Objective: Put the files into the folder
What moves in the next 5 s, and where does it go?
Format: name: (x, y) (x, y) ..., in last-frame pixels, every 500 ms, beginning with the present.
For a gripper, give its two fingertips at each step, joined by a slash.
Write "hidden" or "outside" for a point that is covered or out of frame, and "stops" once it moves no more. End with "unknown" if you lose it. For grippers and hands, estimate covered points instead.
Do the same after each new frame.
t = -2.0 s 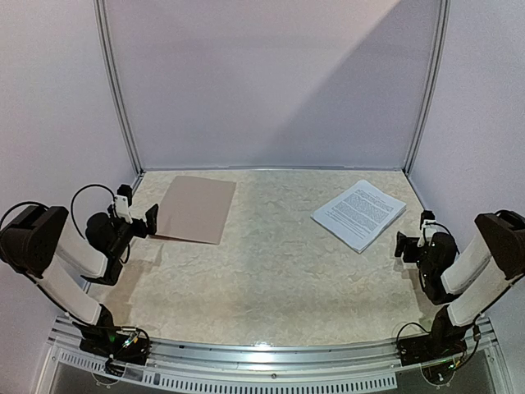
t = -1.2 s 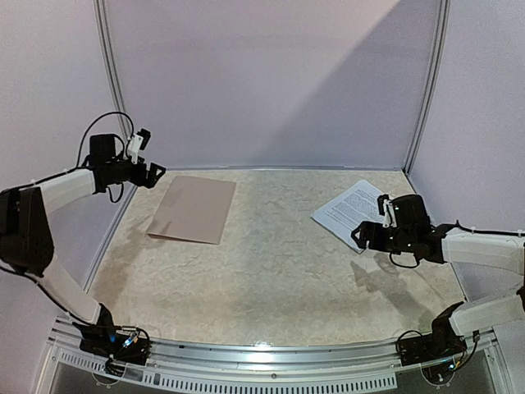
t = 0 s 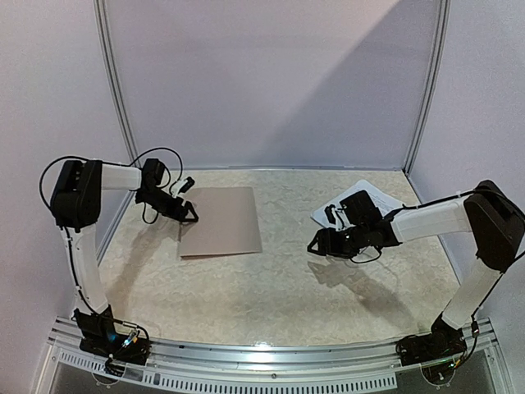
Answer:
pink folder: (219, 220) (229, 222) (229, 222) (229, 222) (229, 222) (229, 221) (232, 222) (233, 222) (237, 221) (249, 215) (231, 211)
robot's left gripper: (184, 215)/(197, 219) (196, 208)/(208, 236) (205, 242)/(209, 265) (202, 240)/(206, 259) (203, 244)/(205, 256) (203, 236)/(203, 237) (204, 239)/(204, 240) (204, 241)/(204, 241) (207, 233)/(212, 257) (195, 191)/(207, 219) (192, 174)/(213, 180)
robot's right gripper: (308, 250)/(325, 252) (309, 258)/(328, 257) (315, 263)/(335, 265) (314, 260)/(335, 263) (307, 260)/(327, 263) (277, 244)/(295, 252) (271, 230)/(280, 245) (263, 218)/(270, 234) (264, 229)/(264, 229) (240, 223)/(240, 223) (209, 248)/(209, 248)

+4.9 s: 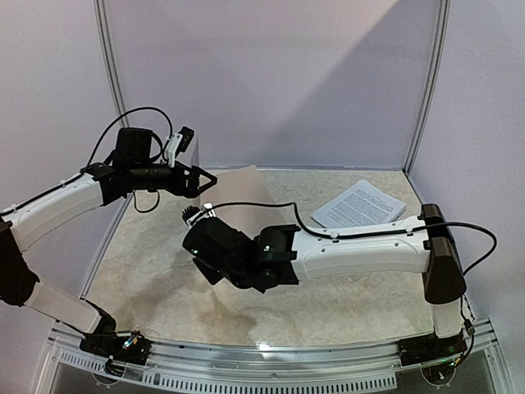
pink folder: (231, 210) (235, 215) (235, 242) (235, 268) (237, 274) stops
robot's left gripper: (195, 173)/(215, 180) (181, 180)/(182, 180) (163, 211)/(163, 211) (173, 235)/(173, 235) (169, 244)/(173, 244) (155, 241)/(166, 242) (150, 226)/(165, 230) (156, 226)/(171, 230) stops
robot's right gripper: (210, 248)/(210, 247) (201, 248)/(202, 248) (229, 279)/(246, 261) (308, 238)/(326, 238) (341, 231)/(356, 236) (386, 210)/(392, 215) (390, 203)/(398, 209) (396, 203)/(404, 209) (391, 204)/(397, 209) stops

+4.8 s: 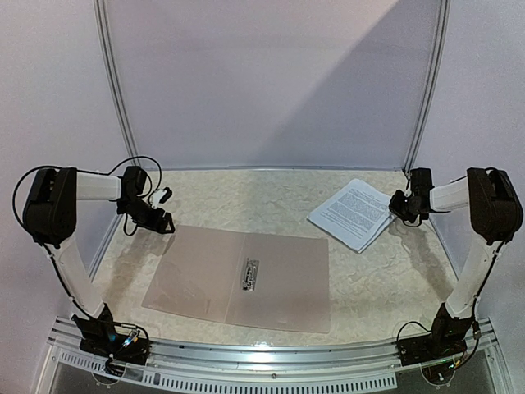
robot's left gripper: (158, 226)/(174, 231) (159, 226)/(174, 231) (159, 226)/(174, 230) (159, 226)/(174, 230) (159, 226)/(174, 230) (159, 226)/(174, 230) (228, 163)/(241, 175) (298, 193)/(304, 213) stops
robot's right gripper: (390, 206)/(394, 209) (391, 206)/(394, 209) (391, 208)/(394, 211) (390, 210)/(392, 212) (388, 211)/(390, 214) (386, 211)/(389, 213) (386, 207)/(389, 209) (385, 207)/(387, 209) (384, 210)/(387, 212) (383, 208)/(385, 209) (375, 208)/(376, 209)

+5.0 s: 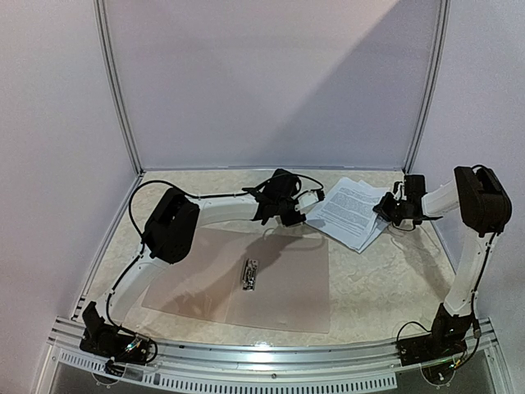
pink folder: (239, 276) (239, 276) (239, 276) (239, 276) (239, 276) (239, 276) (239, 276) (239, 276) (254, 275) stops
printed paper sheet: (345, 211) (339, 199) (290, 168) (232, 184) (230, 177) (233, 184) (257, 204) (264, 226) (260, 227) (264, 241) (266, 249)
robot's left gripper: (296, 196)/(302, 215) (289, 172)/(299, 196) (190, 130)/(202, 159) (183, 152)/(183, 183) (183, 166)/(183, 167) (183, 170)/(182, 172) (157, 207)/(166, 236) (143, 257)/(151, 279) (163, 259)/(168, 281) (164, 264)/(167, 288) (164, 270)/(166, 295)
robot's right gripper: (374, 208)/(375, 208) (366, 180)/(366, 180) (291, 161)/(291, 161) (273, 161)/(273, 161) (270, 171)/(272, 163) (261, 187)/(262, 185) (284, 213)/(284, 213) (278, 232)/(278, 232) (272, 234)/(272, 234) (279, 260)/(279, 260) (285, 254)/(285, 254)

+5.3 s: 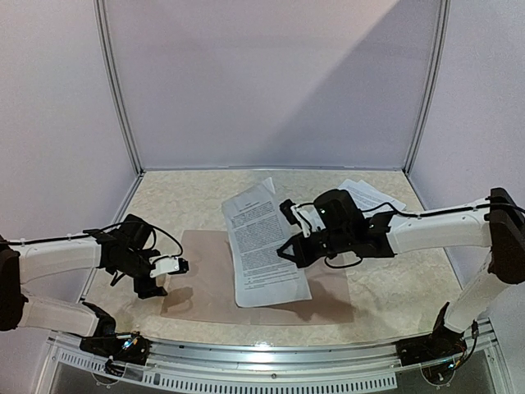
printed paper sheet: (262, 245) (256, 253) (245, 253) (239, 255) (235, 260) (231, 264) (227, 263) (222, 264) stops
robot's left gripper: (164, 270)/(166, 295) (165, 271)/(167, 296) (166, 271)/(168, 296) (169, 271)/(171, 295) (168, 269)/(168, 299) (176, 274)/(168, 303) (182, 271)/(174, 299) stops
robot's right gripper: (278, 253)/(278, 253) (271, 263)/(271, 262) (258, 259)/(258, 259) (236, 271)/(236, 271) (239, 270)/(245, 271) (245, 279)/(249, 280) (243, 279)/(243, 279) (236, 284)/(236, 284) (233, 288)/(234, 288) (232, 288)/(233, 288) (237, 294)/(245, 297)

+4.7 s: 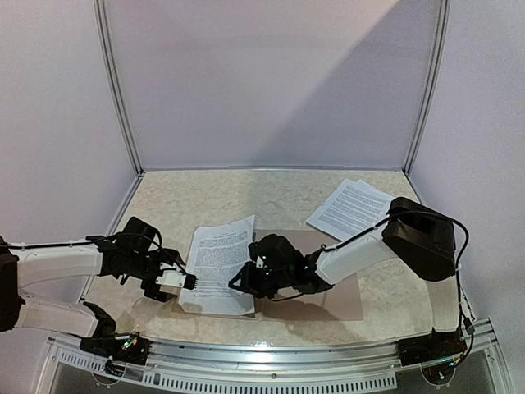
pink folder: (267, 273) (267, 273) (265, 273) (265, 273) (265, 273) (265, 273) (265, 273) (268, 272) (276, 270) (285, 267) (288, 266)
printed paper sheet: (220, 267) (221, 268) (218, 268) (218, 268) (221, 268) (221, 269) (221, 269) (223, 269) (231, 267) (241, 266) (243, 266)
robot's left gripper: (183, 268)/(174, 298) (181, 269)/(172, 299) (182, 270)/(172, 299) (182, 270)/(173, 299) (182, 270)/(170, 300) (180, 270)/(169, 300) (180, 269)/(170, 300) (174, 249)/(178, 273) (185, 248)/(193, 265) (197, 273)/(195, 298) (201, 279)/(196, 305)
robot's right gripper: (230, 285)/(236, 288) (242, 299)/(245, 300) (241, 302)/(241, 302) (239, 302)/(239, 302) (242, 302)/(247, 304) (263, 296)/(272, 298) (262, 263)/(281, 261) (270, 266)/(287, 260) (290, 261)/(306, 253) (286, 275)/(298, 273) (281, 284)/(290, 285)

